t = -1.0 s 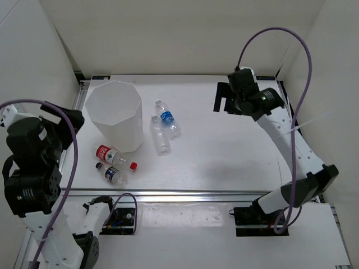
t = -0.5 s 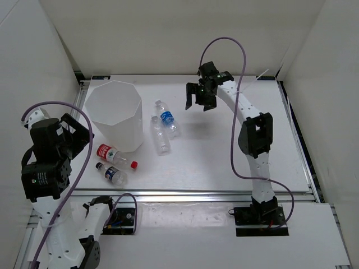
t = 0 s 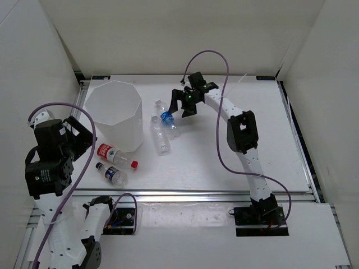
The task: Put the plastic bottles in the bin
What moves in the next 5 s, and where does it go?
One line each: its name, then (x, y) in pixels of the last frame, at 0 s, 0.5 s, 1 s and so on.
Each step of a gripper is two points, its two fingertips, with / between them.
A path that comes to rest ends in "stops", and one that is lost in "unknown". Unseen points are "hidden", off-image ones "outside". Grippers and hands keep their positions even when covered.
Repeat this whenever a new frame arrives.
blue-label plastic bottle: (168, 119) (171, 121) (145, 60) (119, 110) hidden hidden hidden hidden hidden (122, 114) (122, 114)
clear unlabelled plastic bottle: (160, 136) (153, 138) (160, 136) (157, 137) (155, 137) (159, 137) (157, 142) (152, 59) (112, 94) (129, 118) (130, 118)
robot's left gripper: (71, 151)/(90, 134) (68, 151)/(87, 133) (82, 161)/(96, 143) (83, 153)/(98, 135) (84, 158)/(97, 139) (89, 168)/(99, 148) (91, 172)/(99, 151) (94, 177)/(98, 156) (97, 171)/(105, 149) (110, 184)/(117, 164) (109, 186)/(116, 166)
robot's right gripper: (168, 114)/(181, 117) (169, 124)/(174, 125) (148, 69)/(155, 68) (111, 102)/(126, 93) (176, 86)/(191, 85) (160, 130)/(170, 136) (153, 143)/(157, 146) (158, 80)/(162, 81) (112, 102)/(124, 93) (181, 60)/(197, 50) (173, 93)/(188, 86)

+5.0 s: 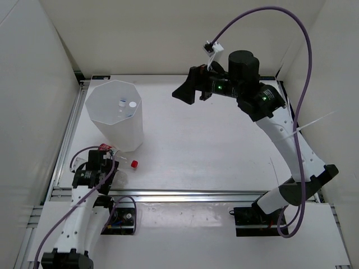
small black-capped plastic bottle: (112, 174) hidden (71, 120) (114, 98) (117, 116) stops
red-label plastic bottle: (117, 156) (117, 156) (117, 156) (117, 156) (117, 156) (117, 156) (117, 156) (115, 156) (108, 149) (87, 121) (99, 93)
robot's left gripper: (109, 186)/(116, 166) (109, 187)/(114, 171) (82, 135)/(81, 116) (107, 105)/(116, 85) (98, 148)/(99, 129) (112, 165)/(113, 147) (116, 173)/(116, 156) (116, 169)/(116, 152) (116, 167)/(116, 158) (87, 133)/(91, 123) (86, 100)/(102, 87)
robot's right gripper: (173, 93)/(188, 86) (182, 92)/(197, 83) (182, 96)/(196, 89) (185, 104)/(200, 98) (192, 107)/(207, 101) (193, 112)/(207, 107) (201, 117)/(215, 111) (202, 124)/(215, 120) (203, 127)/(216, 122) (203, 133)/(217, 129) (205, 133)/(219, 129)

